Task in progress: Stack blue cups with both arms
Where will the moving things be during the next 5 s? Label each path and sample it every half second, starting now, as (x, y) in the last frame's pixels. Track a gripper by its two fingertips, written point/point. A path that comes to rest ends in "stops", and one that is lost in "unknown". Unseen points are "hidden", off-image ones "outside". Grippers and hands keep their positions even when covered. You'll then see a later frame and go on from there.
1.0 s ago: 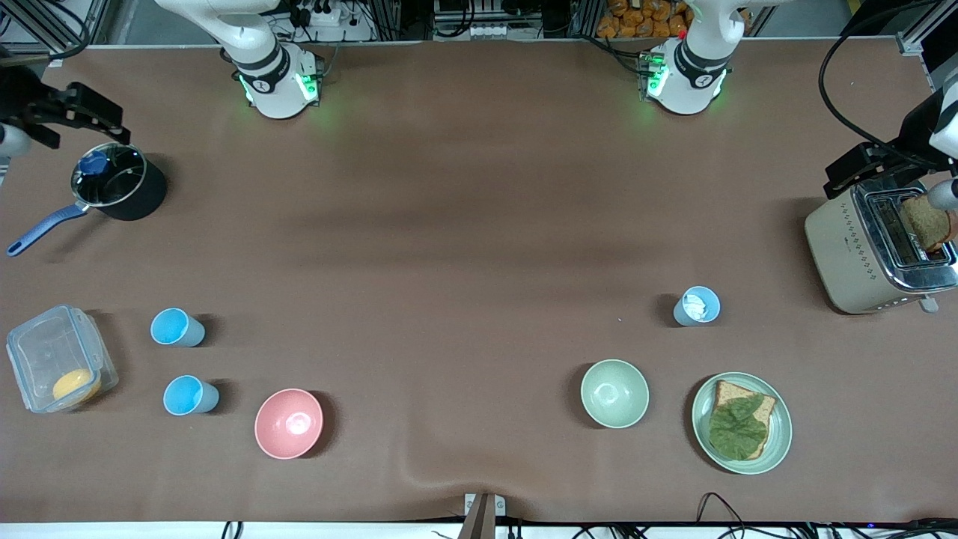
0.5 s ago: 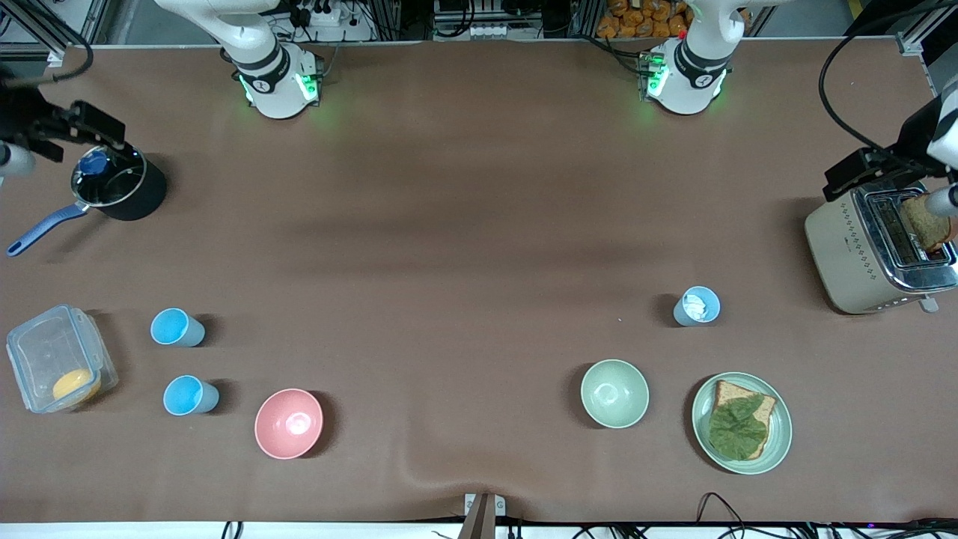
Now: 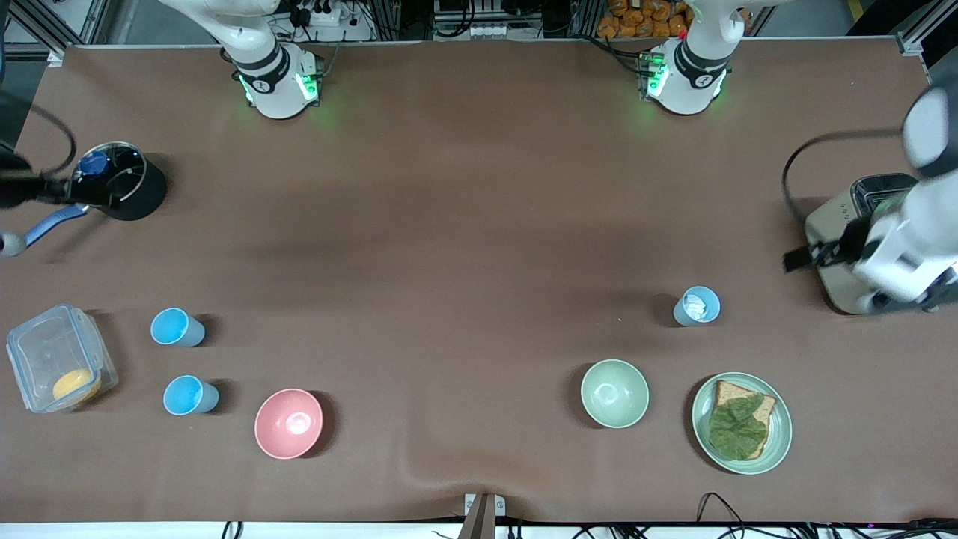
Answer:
blue cup with white contents: (696, 307) (696, 307) (696, 307) (696, 307) (691, 308) (666, 307) (599, 301) (544, 295) (516, 293) (483, 285) (460, 282)
blue cup: (177, 328) (177, 328) (177, 328) (177, 328) (177, 328) (177, 328) (177, 327) (177, 323) (180, 321) (191, 319) (183, 309)
robot's left gripper: (786, 270)/(840, 261) (733, 316)/(777, 309) (710, 315)/(752, 310) (701, 313)/(741, 308) (700, 310)/(716, 309) (684, 310)/(685, 310) (609, 299)/(610, 298) (552, 290)/(553, 290) (533, 290)/(534, 289) (495, 280)/(496, 280) (469, 277)/(470, 277)
robot's right gripper: (63, 200)/(116, 205) (84, 258)/(130, 265) (106, 291)/(146, 298) (116, 300)/(156, 306) (123, 316)/(163, 321) (143, 318)/(179, 324) (157, 321)/(178, 325) (168, 323)/(170, 323) (174, 320)/(176, 320) (184, 318)/(185, 318) (174, 314)/(176, 314)

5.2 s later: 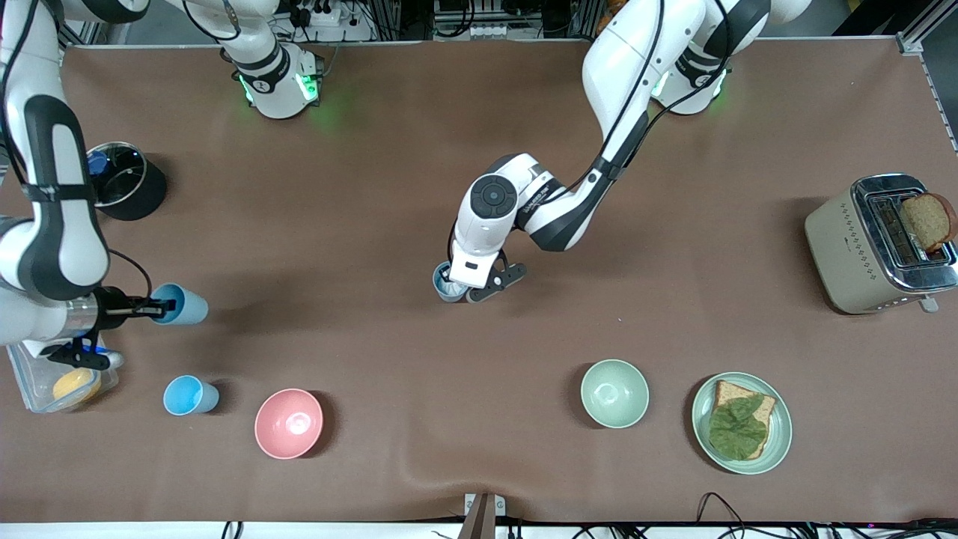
blue cup: (180, 305) (191, 281) (244, 271) (343, 277) (415, 277) (431, 275) (439, 273) stops
robot's left gripper: (462, 277)/(463, 276) (451, 276)/(463, 270) (455, 261)/(495, 241) (618, 214)/(673, 192) (740, 196)/(802, 180) (801, 186)/(865, 172) (797, 184)/(859, 170) (783, 183)/(845, 170) (775, 181)/(838, 170) (779, 183)/(841, 171) (783, 185)/(845, 173)
robot's right gripper: (171, 305)/(173, 305) (165, 270)/(167, 270) (222, 271)/(224, 271) (331, 273)/(333, 274) (402, 275)/(404, 276) (423, 270)/(424, 271) (429, 267)/(431, 267) (432, 265)/(434, 266) (427, 260)/(445, 271) (335, 267)/(378, 284) (183, 253)/(233, 258)

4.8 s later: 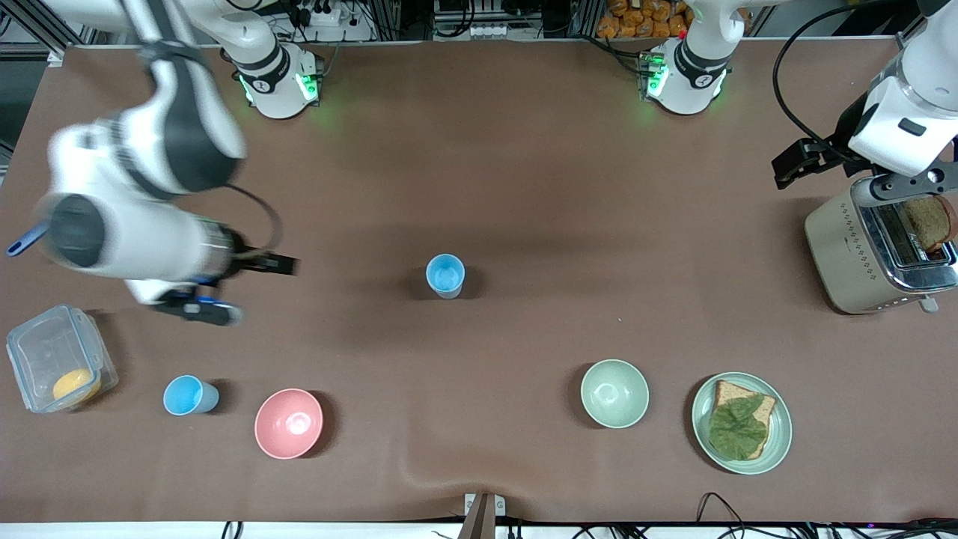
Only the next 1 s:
robot's right gripper: (240, 255)/(288, 265) (108, 240)/(163, 239) (45, 201)/(112, 201)

